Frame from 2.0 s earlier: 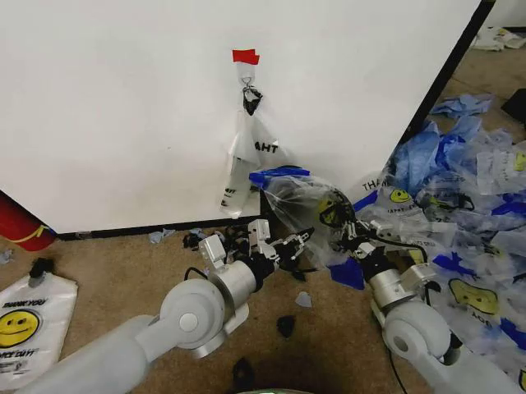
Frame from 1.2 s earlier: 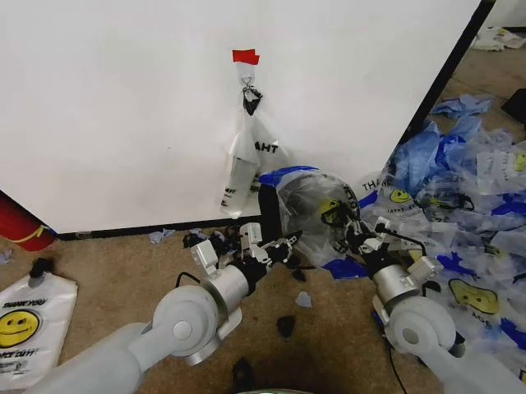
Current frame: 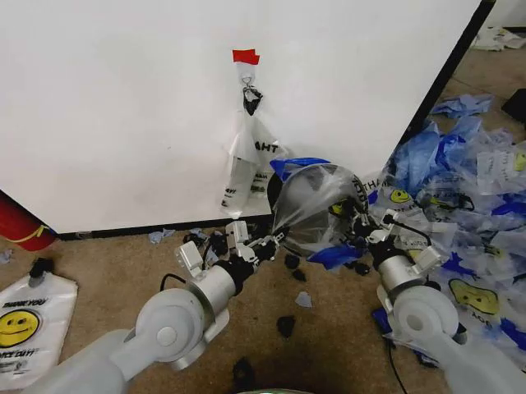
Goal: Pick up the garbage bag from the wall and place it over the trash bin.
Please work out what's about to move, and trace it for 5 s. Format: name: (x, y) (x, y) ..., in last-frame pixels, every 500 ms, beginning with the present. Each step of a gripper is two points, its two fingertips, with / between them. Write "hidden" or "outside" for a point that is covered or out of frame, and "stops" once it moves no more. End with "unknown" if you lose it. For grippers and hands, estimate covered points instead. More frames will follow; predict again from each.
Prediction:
clear plastic bag with blue handles: (319, 212) (322, 205) (325, 200) (327, 197) (329, 195) (324, 205) (314, 212) (305, 219) (296, 227) (293, 227) (293, 234)
black round trash bin: (316, 205) (320, 200) (326, 195) (326, 191) (324, 187) (324, 198) (315, 205) (306, 212) (298, 218) (293, 220) (292, 230)
robot's left gripper: (288, 229)/(288, 229) (284, 225)/(284, 225) (282, 227)/(282, 227) (281, 228)/(282, 228) (277, 234)/(290, 228) (267, 244)/(291, 235) (254, 235)/(280, 225) (273, 234)/(299, 224) (264, 240)/(291, 231) (274, 253)/(303, 246) (276, 256)/(304, 250)
robot's right gripper: (353, 199)/(353, 199) (358, 194)/(358, 194) (365, 189)/(364, 189) (365, 189)/(365, 189) (362, 190)/(362, 190) (361, 194)/(361, 194) (362, 192)/(361, 192) (351, 194)/(351, 194) (334, 211)/(333, 211) (328, 221)/(328, 221) (328, 237)/(328, 237)

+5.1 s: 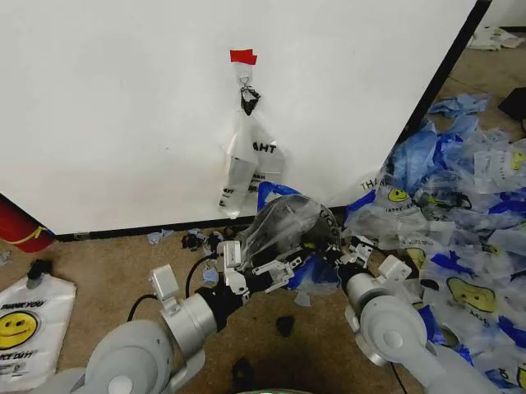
clear plastic bag with blue handles: (293, 236) (296, 236) (299, 233) (302, 230) (301, 230) (300, 229) (301, 226) (304, 218) (305, 216) (307, 215) (308, 213)
black round trash bin: (292, 232) (294, 232) (299, 229) (301, 226) (300, 226) (299, 226) (300, 223) (302, 216) (303, 214) (306, 213) (307, 214)
robot's left gripper: (277, 254)/(306, 249) (297, 240)/(328, 260) (306, 238)/(333, 265) (303, 248)/(329, 277) (304, 255)/(327, 280) (313, 259)/(323, 271) (317, 265)/(317, 265) (313, 270)/(313, 270) (301, 278)/(301, 278) (288, 271)/(288, 271) (279, 262)/(279, 262)
robot's right gripper: (328, 238)/(327, 238) (325, 231)/(325, 231) (333, 225)/(333, 225) (336, 221)/(336, 221) (335, 221)/(334, 221) (334, 221)/(333, 221) (335, 220)/(335, 220) (338, 217)/(338, 217) (340, 212)/(340, 212) (342, 210)/(342, 210) (344, 210)/(344, 210)

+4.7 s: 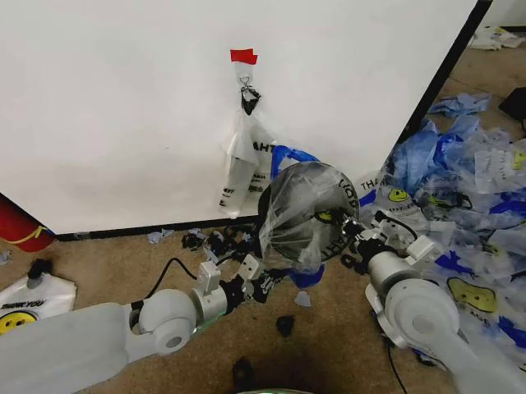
clear plastic bag with blue handles: (308, 214) (308, 213) (305, 212) (303, 216) (304, 216) (306, 221) (303, 232) (295, 238) (290, 239) stops
black round trash bin: (307, 213) (307, 214) (305, 215) (304, 218) (305, 218) (306, 222) (303, 231) (295, 237) (291, 238) stops
robot's left gripper: (287, 270)/(287, 270) (275, 259)/(275, 259) (268, 247)/(269, 247) (262, 244)/(262, 244) (267, 263)/(281, 273) (239, 265)/(265, 284) (208, 198)/(236, 205) (214, 200)/(241, 202) (233, 199)/(259, 202) (231, 198)/(257, 200) (241, 199)/(252, 200)
robot's right gripper: (344, 209)/(343, 209) (344, 210)/(344, 210) (343, 211)/(342, 211) (340, 214)/(340, 214) (342, 213)/(342, 213) (342, 212)/(342, 212) (338, 220)/(338, 220) (329, 221)/(329, 221) (324, 224)/(324, 224) stops

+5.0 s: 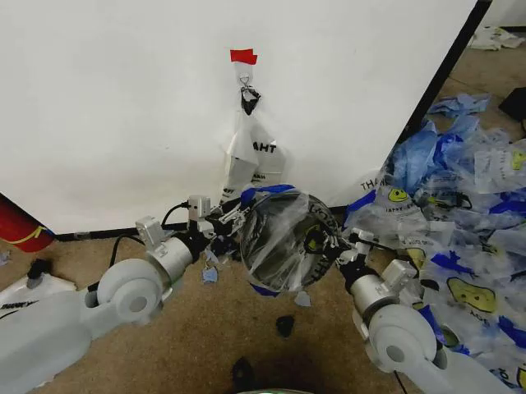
clear plastic bag with blue handles: (288, 240) (282, 242) (275, 245) (279, 247) (292, 246) (310, 236) (317, 228) (323, 224) (323, 220) (310, 220) (298, 217)
black round trash bin: (289, 240) (285, 243) (280, 246) (284, 247) (294, 246) (310, 236) (317, 227) (323, 223) (323, 219) (311, 219) (299, 217)
robot's left gripper: (241, 199)/(252, 200) (237, 199)/(237, 199) (232, 202)/(232, 202) (228, 203)/(237, 204) (203, 193)/(229, 195) (264, 220)/(297, 226) (282, 226)/(309, 231) (303, 221)/(326, 225) (314, 214)/(330, 217) (312, 209)/(329, 212) (303, 210)/(319, 214)
robot's right gripper: (324, 223)/(324, 223) (322, 227)/(321, 227) (318, 226)/(318, 226) (318, 230)/(318, 230) (327, 230)/(327, 230) (349, 219)/(349, 219) (355, 211)/(355, 211) (361, 208)/(361, 208) (363, 204)/(362, 204) (345, 204)/(345, 204) (337, 199)/(337, 199)

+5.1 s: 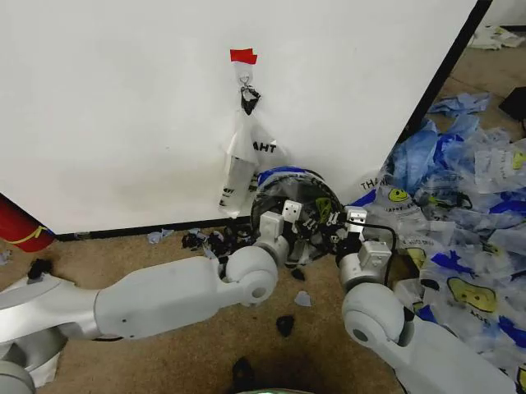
clear plastic bag with blue handles: (296, 216) (288, 219) (283, 221) stops
black round trash bin: (297, 216) (288, 218) (283, 221) stops
robot's left gripper: (304, 210)/(318, 214) (300, 207)/(308, 209) (299, 207)/(307, 209) (290, 205)/(297, 207) (283, 202)/(288, 203) (287, 217)/(293, 219) (286, 204)/(292, 205) (287, 218)/(292, 220) (292, 212)/(292, 212) (293, 213)/(293, 213) (293, 207)/(293, 207)
robot's right gripper: (335, 198)/(335, 198) (325, 200)/(325, 200) (321, 204)/(321, 204) (320, 205)/(320, 205) (323, 205)/(323, 205) (322, 207)/(322, 207) (322, 209)/(321, 209) (322, 208)/(321, 208) (325, 208)/(325, 208) stops

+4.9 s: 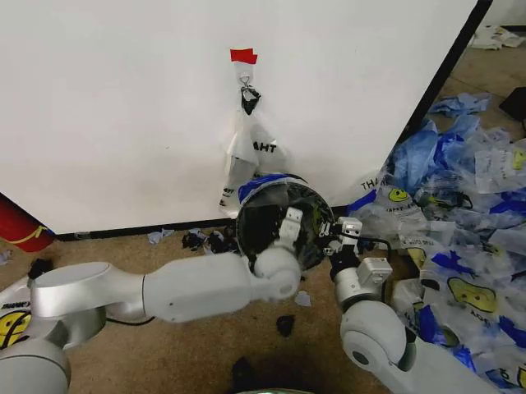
clear plastic bag with blue handles: (284, 224) (285, 222) (291, 222) (295, 221) (300, 221) (301, 220) (299, 226) (292, 240) (279, 263) (267, 286) (265, 294)
black round trash bin: (285, 224) (286, 222) (292, 222) (296, 221) (300, 221) (301, 219) (300, 222) (295, 233) (284, 255) (273, 276) (270, 285)
robot's left gripper: (294, 218)/(294, 218) (293, 210)/(293, 210) (292, 215)/(304, 218) (264, 212)/(296, 218) (278, 215)/(311, 221) (299, 216)/(314, 218) (288, 188)/(288, 188) (238, 165)/(238, 165) (219, 163)/(220, 163) (222, 172)/(222, 172) (223, 177)/(223, 177)
robot's right gripper: (325, 206)/(325, 206) (326, 205)/(326, 205) (329, 205)/(329, 205) (336, 201)/(335, 201) (337, 204)/(337, 204) (338, 204)/(338, 204) (348, 205)/(348, 204) (326, 224)/(326, 224) (302, 252)/(302, 252) (303, 270)/(303, 270) (302, 277)/(302, 277)

